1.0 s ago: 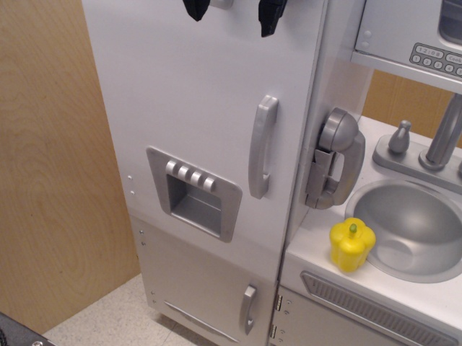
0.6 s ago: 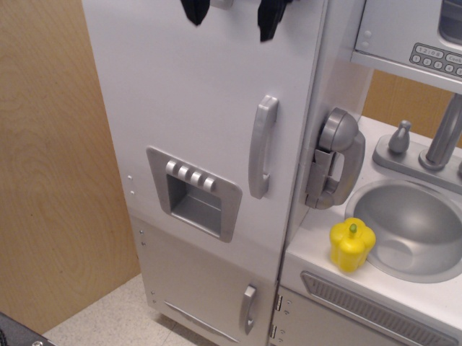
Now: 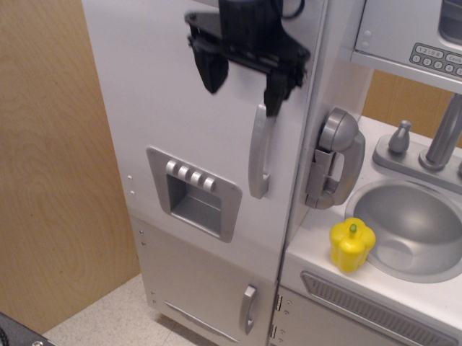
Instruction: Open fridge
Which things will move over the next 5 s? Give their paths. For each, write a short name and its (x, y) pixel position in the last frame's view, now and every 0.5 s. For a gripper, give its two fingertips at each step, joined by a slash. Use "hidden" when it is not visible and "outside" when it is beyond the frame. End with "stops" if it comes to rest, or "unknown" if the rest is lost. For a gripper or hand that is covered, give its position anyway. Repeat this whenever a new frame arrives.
silver upper fridge door: (206, 119) (207, 119) (207, 118) (205, 120) (193, 130) (193, 130) (193, 130) (193, 130) (193, 130) (191, 131) (153, 142)
black robot gripper: (213, 93)/(271, 116) (235, 113)/(288, 131) (250, 125)/(282, 140) (240, 128)/(260, 136) (186, 118)/(205, 127) (188, 136)/(230, 158) (232, 171)/(297, 205) (331, 173)/(399, 210) (349, 127)/(409, 161) (290, 97)/(333, 142) (203, 93)/(238, 143)

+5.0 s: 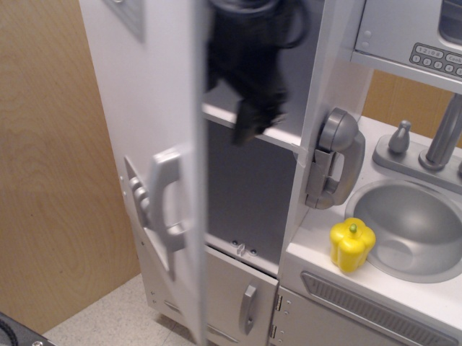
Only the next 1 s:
silver upper fridge door: (153, 142) (81, 153) (58, 153)
black robot gripper: (203, 93)/(238, 143) (119, 104)/(163, 146) (109, 100)/(157, 130)

